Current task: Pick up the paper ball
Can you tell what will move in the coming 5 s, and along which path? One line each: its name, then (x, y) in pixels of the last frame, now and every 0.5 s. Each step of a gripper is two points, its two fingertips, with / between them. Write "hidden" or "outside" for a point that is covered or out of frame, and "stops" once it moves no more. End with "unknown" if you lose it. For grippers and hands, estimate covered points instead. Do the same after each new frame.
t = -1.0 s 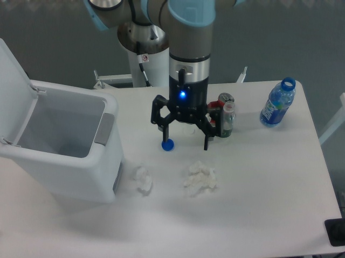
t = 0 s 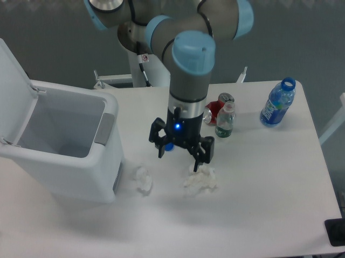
gripper: (194, 168)/(162, 156) (181, 181)/(151, 166) (176, 190)/(153, 169) (174, 196)/(157, 173) (162, 197)/(147, 173) (157, 198)/(144, 174) (154, 199)/(141, 175) (153, 197)/(144, 182) (151, 191)/(151, 191) (168, 195)/(168, 195) (169, 171)/(169, 171)

